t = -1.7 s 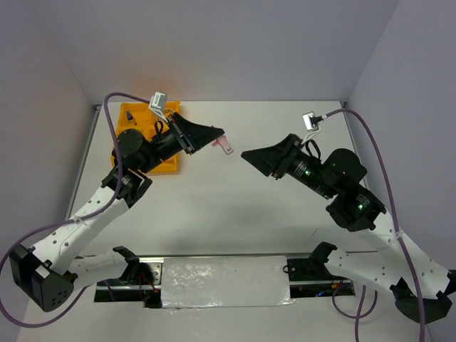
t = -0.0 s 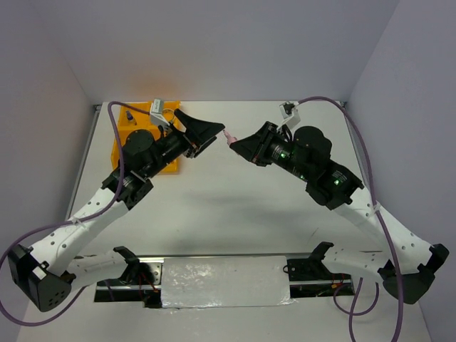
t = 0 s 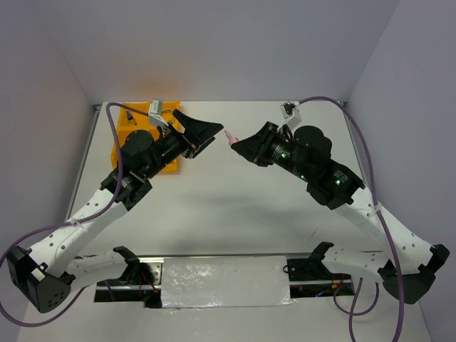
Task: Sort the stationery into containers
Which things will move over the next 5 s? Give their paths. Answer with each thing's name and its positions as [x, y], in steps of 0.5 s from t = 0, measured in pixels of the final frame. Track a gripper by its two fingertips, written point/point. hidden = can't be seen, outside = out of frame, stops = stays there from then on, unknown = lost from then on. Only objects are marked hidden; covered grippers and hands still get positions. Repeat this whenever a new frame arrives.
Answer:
pink highlighter: [233, 142] [238, 148] [236, 151] [233, 154] [230, 154] [227, 150] [224, 145] [226, 143] [226, 141] [224, 134] [222, 124]
robot's left gripper: [214, 136]/[221, 125] [226, 174]/[230, 156] [230, 168]/[227, 147] [239, 166]/[234, 144] [238, 157]/[234, 143] [233, 147]/[231, 137] [230, 139]/[230, 134] [231, 136]/[231, 131] [231, 134]/[231, 129] [229, 131]/[229, 127] [233, 119]/[235, 117]
robot's right gripper: [234, 144]/[237, 145] [238, 149]/[242, 150] [233, 152]/[237, 154] [228, 155]/[231, 156] [226, 156]/[230, 157] [228, 156]/[231, 157] [227, 153]/[231, 154] [229, 151]/[233, 152] [228, 149]/[231, 150] [223, 142]/[226, 143] [222, 128]/[224, 128]

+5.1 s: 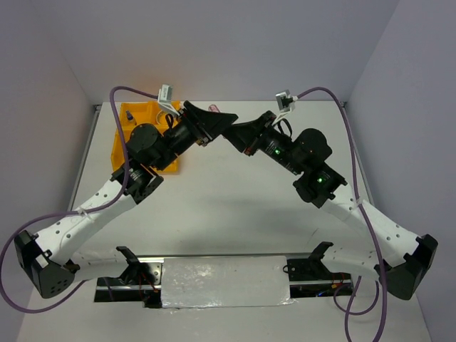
pink highlighter: [222, 120] [220, 125] [222, 132] [221, 134] [218, 132] [217, 132] [219, 132] [192, 124] [167, 144] [161, 147] [162, 152]
robot's left gripper: [232, 120]/[238, 116] [230, 117]/[242, 119] [203, 104]/[212, 105] [216, 116]/[217, 117] [215, 112]/[216, 113] [222, 130]/[224, 131] [224, 131]/[225, 133] [193, 119]/[196, 118] [166, 141]/[170, 140] [158, 143]/[163, 142] [143, 135]/[161, 132]
robot's right gripper: [220, 128]/[222, 127] [220, 132]/[221, 130] [224, 139]/[225, 137] [223, 143]/[225, 141] [213, 140]/[214, 138] [213, 139]/[215, 137] [215, 145]/[216, 142] [226, 158]/[240, 156] [243, 165]/[260, 160] [250, 174]/[266, 165] [258, 164]/[277, 154]

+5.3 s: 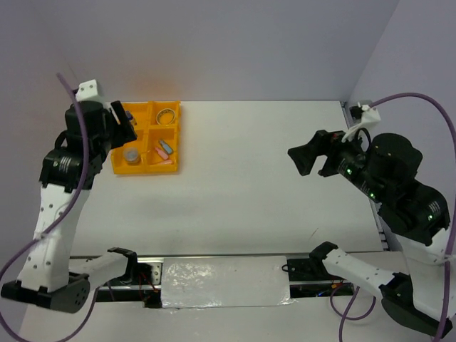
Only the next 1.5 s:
robot's left gripper: [109, 132]/[131, 125] [88, 177]/[111, 166] [82, 190]/[106, 178] [83, 181]/[107, 169]
robot's right gripper: [289, 148]/[317, 144] [321, 160]/[351, 161] [319, 165]/[349, 166] [307, 158]/[336, 159]

